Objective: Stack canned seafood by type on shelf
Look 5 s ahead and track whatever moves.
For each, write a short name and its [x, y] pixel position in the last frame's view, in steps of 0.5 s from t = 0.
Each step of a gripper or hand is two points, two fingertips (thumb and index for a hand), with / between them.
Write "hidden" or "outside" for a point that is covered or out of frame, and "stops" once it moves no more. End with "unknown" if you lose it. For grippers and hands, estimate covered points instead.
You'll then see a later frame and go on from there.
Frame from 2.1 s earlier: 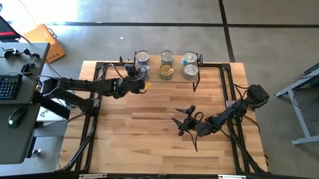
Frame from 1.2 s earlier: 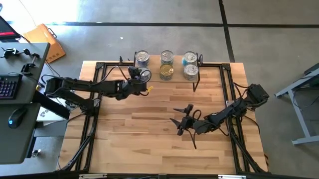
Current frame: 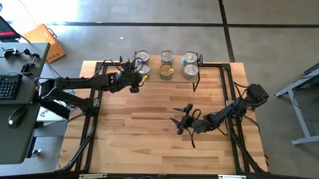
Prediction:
robot's left gripper: [137, 68]/[140, 77] [134, 68]/[138, 77] [135, 66]/[139, 75] [139, 76]/[143, 84] [147, 93]/[149, 101] [141, 92]/[144, 100] [141, 91]/[143, 99] [140, 89]/[143, 96] [128, 82]/[130, 88] [125, 94]/[125, 96] [126, 100]/[126, 101]
robot's right gripper: [170, 117]/[174, 109] [169, 118]/[172, 109] [169, 118]/[172, 109] [179, 117]/[183, 108] [193, 122]/[191, 116] [201, 113]/[200, 111] [202, 105]/[202, 105] [201, 103]/[201, 103] [200, 101]/[200, 101] stops

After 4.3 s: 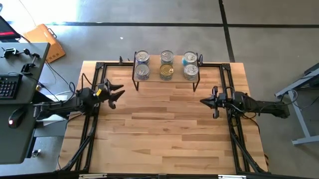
robot's left gripper: [124, 86]/[125, 90] [125, 104]/[125, 104] [126, 100]/[126, 101] [125, 104]/[125, 105] stops

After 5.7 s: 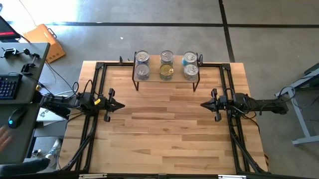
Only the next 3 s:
human hand: [0, 130]/[5, 126] [1, 125]/[10, 119] [2, 120]/[14, 112] [3, 118]/[15, 109] stops

